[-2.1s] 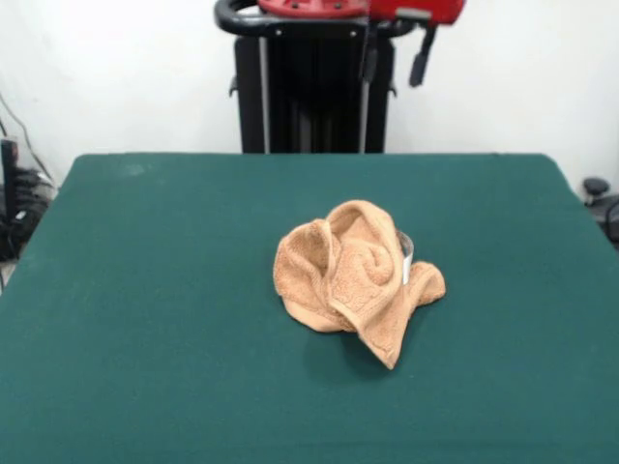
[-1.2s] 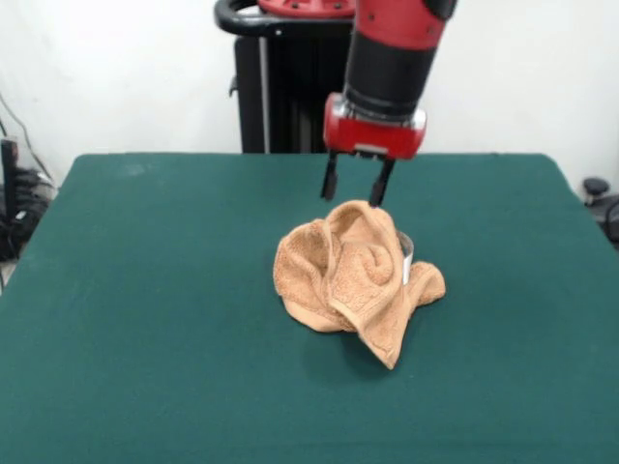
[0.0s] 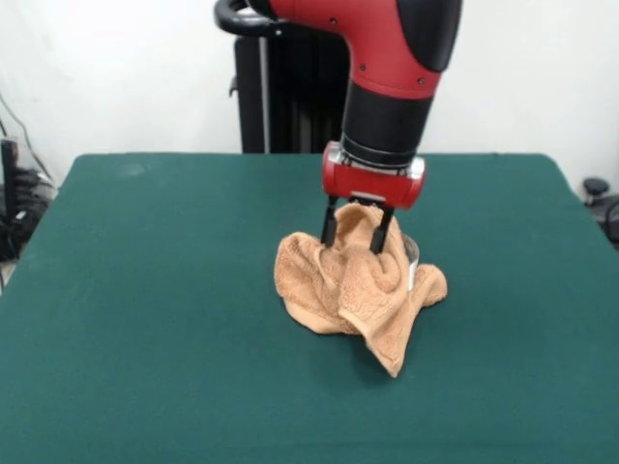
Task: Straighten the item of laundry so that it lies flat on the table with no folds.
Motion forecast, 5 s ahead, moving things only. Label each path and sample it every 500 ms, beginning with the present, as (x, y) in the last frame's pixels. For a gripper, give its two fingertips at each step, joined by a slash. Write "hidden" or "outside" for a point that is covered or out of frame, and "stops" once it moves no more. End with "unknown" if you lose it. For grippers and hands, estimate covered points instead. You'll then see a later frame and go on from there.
gripper: (371, 256)/(336, 248) (383, 243)/(344, 234) (384, 256)/(343, 247) (368, 304)/(330, 293) (362, 319)/(326, 307) (373, 318)/(336, 306) (367, 306)/(358, 304) (363, 305)/(363, 305) (385, 311)/(347, 299) (375, 319)/(336, 307) (369, 331)/(332, 319)

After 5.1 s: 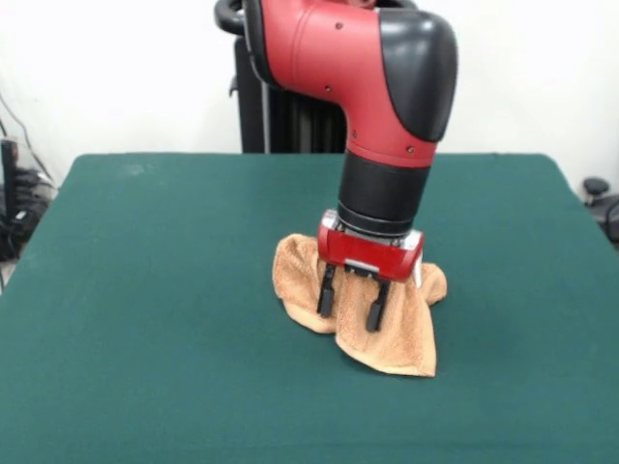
orange towel: (362, 292) (363, 292) (365, 288) (359, 273) (354, 239) (373, 189) (413, 126) (428, 105) (464, 99) (501, 100) (526, 102)
gripper: (368, 333)/(332, 321) (373, 334)/(337, 322) (365, 326)/(364, 326) (367, 289)/(366, 289) (365, 213)/(364, 213) (387, 150)/(387, 149) (448, 66)/(447, 65) (455, 44)/(454, 43) (486, 37)/(485, 37) (511, 43)/(510, 43) (547, 47)/(546, 47)

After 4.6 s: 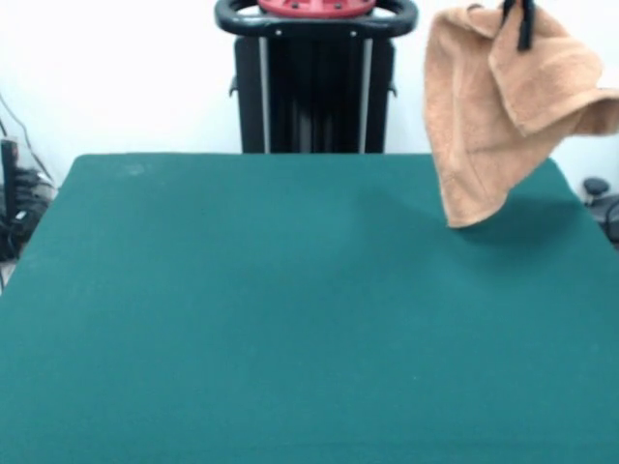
orange towel: (508, 102) (531, 102) (563, 93) (578, 89) (586, 91) (590, 104) (543, 155) (474, 218) (432, 257) (420, 266) (413, 268)
gripper: (524, 46)/(523, 46) (560, 44)/(559, 44) (595, 35)/(594, 35) (606, 32)/(605, 32) (617, 32)/(617, 32) outside (495, 120)/(495, 120) (379, 172)/(379, 171) (361, 202)/(361, 201) (350, 229)/(325, 210) (337, 232)/(312, 213)

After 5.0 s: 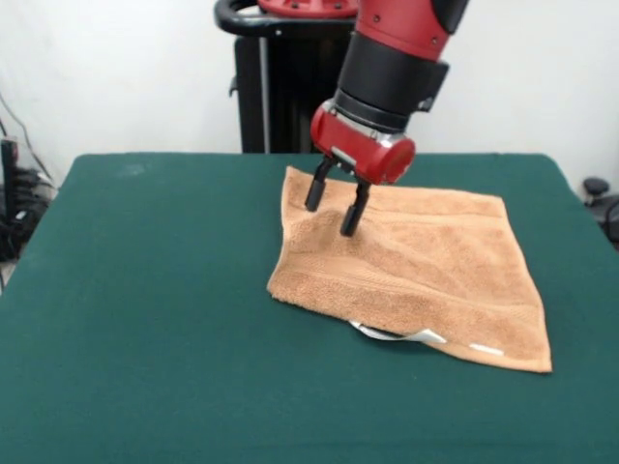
gripper: (338, 232)/(313, 213) (343, 215)/(316, 198) (366, 228)/(336, 211) (383, 274)/(353, 256) (386, 289)/(358, 270) (347, 295)/(320, 275) (349, 293)/(323, 273) (322, 290)/(300, 269) (298, 291)/(278, 270) (330, 299)/(311, 278) (345, 298)/(325, 278)

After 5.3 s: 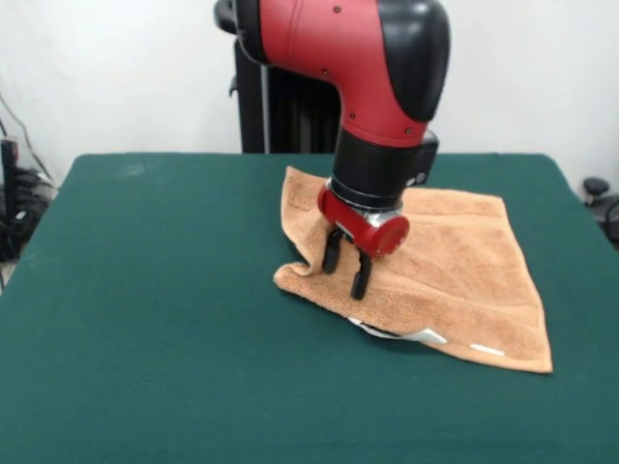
gripper: (351, 298)/(330, 277) (361, 298)/(339, 278) (359, 300)/(335, 280) (341, 286)/(341, 286) (330, 281)/(330, 281) (285, 272)/(285, 272) (297, 279)/(280, 258) (309, 300)/(292, 280) (332, 283)/(312, 263) (342, 262)/(321, 242) (331, 251)/(331, 251)

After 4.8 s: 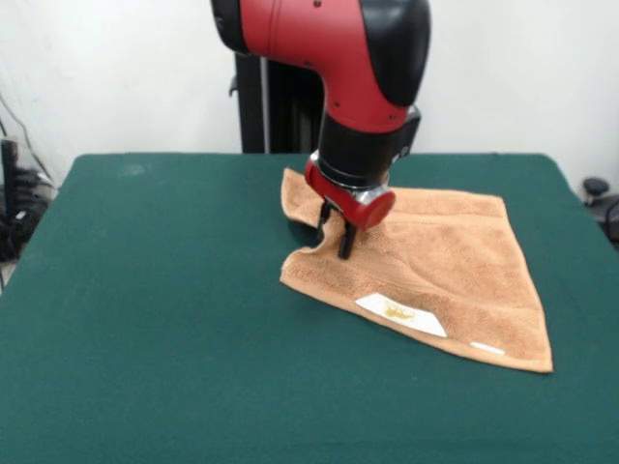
orange towel: (417, 265) (417, 266) (422, 272) (424, 277) (418, 278) (401, 279) (388, 281) stops
gripper: (340, 259)/(324, 243) (330, 255)/(330, 255) (335, 281)/(335, 281) (321, 281)/(321, 281) (316, 284)/(316, 284) (289, 285)/(289, 285) (280, 288)/(274, 283) (255, 293)/(234, 275) (254, 277)/(232, 259) (284, 247)/(260, 230) (287, 244)/(267, 226)

